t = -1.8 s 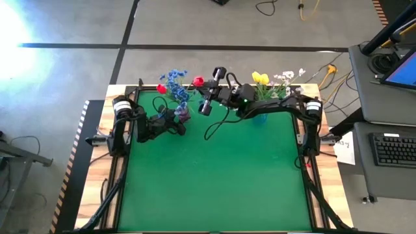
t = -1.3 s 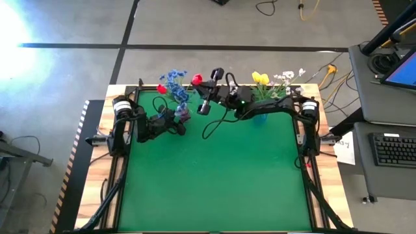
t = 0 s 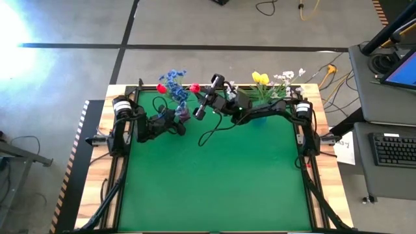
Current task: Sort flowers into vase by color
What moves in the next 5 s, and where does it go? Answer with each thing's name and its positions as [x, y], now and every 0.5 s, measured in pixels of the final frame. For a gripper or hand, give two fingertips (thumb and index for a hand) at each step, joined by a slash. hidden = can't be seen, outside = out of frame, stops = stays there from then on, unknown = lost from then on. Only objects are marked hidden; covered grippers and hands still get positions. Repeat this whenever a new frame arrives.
red tulip with green stem: [191, 93] [192, 92] [190, 91] [187, 90] [185, 89] [190, 85] [193, 84] [191, 87] [186, 90] [189, 88] [197, 87]
robot's right gripper: [190, 87]/[190, 87] [191, 86]/[191, 86] [189, 86]/[189, 86] [186, 87]/[186, 87] [186, 85]/[186, 85] [191, 79]/[191, 79] [193, 81]/[193, 81] [192, 84]/[192, 84] [188, 89]/[188, 89] [192, 84]/[192, 84] [214, 84]/[214, 84]

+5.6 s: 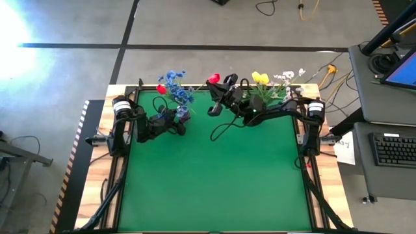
red tulip with green stem: [206, 84] [204, 84] [201, 84] [200, 84] [199, 86] [196, 88] [192, 90] [193, 92] [195, 92] [197, 88] [197, 85]
robot's right gripper: [207, 82]/[207, 82] [204, 82]/[204, 82] [201, 81]/[201, 81] [200, 81]/[200, 81] [200, 82]/[200, 82] [196, 85]/[196, 85] [192, 87]/[192, 87] [192, 91]/[192, 91] [195, 90]/[195, 90] [196, 87]/[197, 86] [196, 84]/[196, 84]

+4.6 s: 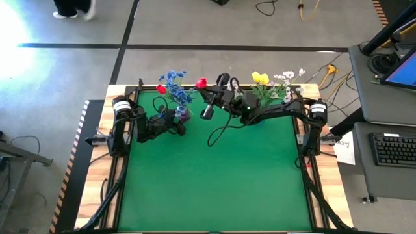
red tulip with green stem: [197, 86] [197, 85] [197, 85] [195, 88] [192, 90] [192, 91] [193, 92] [193, 92] [203, 94] [212, 102] [219, 109]
robot's left gripper: [181, 111]/[187, 117] [181, 111]/[187, 117] [181, 111]/[187, 117] [181, 111]/[187, 117] [181, 111]/[187, 117] [178, 110]/[186, 116] [176, 108]/[185, 115] [173, 113]/[181, 120] [176, 120]/[182, 127] [181, 136]/[184, 140] [183, 139]/[181, 140]
robot's right gripper: [196, 85]/[196, 85] [197, 84]/[197, 84] [197, 84]/[197, 84] [194, 87]/[194, 87] [192, 86]/[192, 86] [191, 89]/[191, 89] [192, 88]/[192, 88] [189, 90]/[189, 90] [202, 99]/[202, 98] [214, 104]/[214, 104] [218, 110]/[218, 110]

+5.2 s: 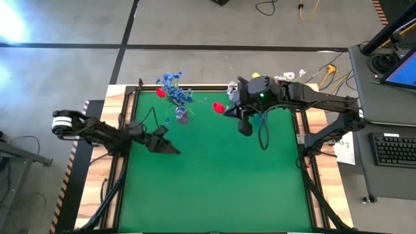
red tulip with green stem: [222, 111] [220, 129] [217, 146] [205, 150] [202, 146] [204, 139] [209, 124] [215, 107] [215, 93] stops
robot's left gripper: [180, 152]/[177, 152] [183, 166]/[177, 172] [198, 148]/[199, 163] [199, 144]/[201, 160] [199, 152]/[199, 154] [198, 151]/[198, 151] [198, 146]/[198, 146] [178, 125]/[183, 133] [174, 118]/[180, 125] [174, 110]/[180, 117] [167, 105]/[179, 111]
robot's right gripper: [224, 114]/[224, 114] [222, 132]/[222, 132] [215, 148]/[215, 148] [203, 150]/[203, 150] [196, 144]/[196, 144] [194, 144]/[194, 137] [192, 143]/[192, 142] [201, 112]/[201, 112] [202, 102]/[202, 102] [202, 96]/[202, 96] [203, 95]/[203, 95]

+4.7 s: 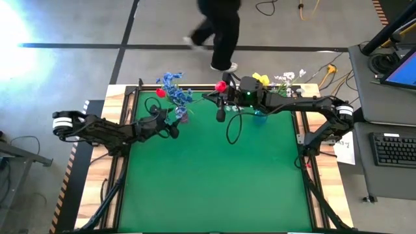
red tulip with green stem: [215, 92] [214, 90] [214, 90] [206, 92] [206, 92] [205, 89] [202, 90] [202, 90] [199, 94] [196, 97] [194, 98]
hand on the left: outside [306, 17]/[303, 21] [352, 9]/[346, 13] outside outside outside outside outside outside outside outside
robot's left gripper: [174, 109]/[182, 117] [172, 110]/[182, 117] [175, 107]/[185, 114] [182, 108]/[191, 116] [181, 106]/[190, 113] [182, 107]/[189, 112] stops
robot's right gripper: [202, 96]/[202, 96] [203, 94]/[203, 94] [204, 94]/[204, 94] [199, 95]/[199, 95] [197, 97]/[197, 97] [196, 93]/[196, 93] [193, 95]/[193, 95] [193, 95]/[193, 95] [191, 98]/[191, 98] [189, 101]/[189, 101] [188, 100]/[188, 98]

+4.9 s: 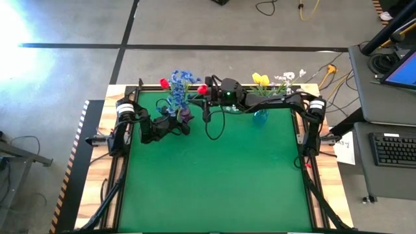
hand on the left: outside outside outside [335, 7]/[338, 9] [306, 17]/[309, 20] [274, 23]/[278, 27] [254, 22]/[258, 25] outside outside outside outside

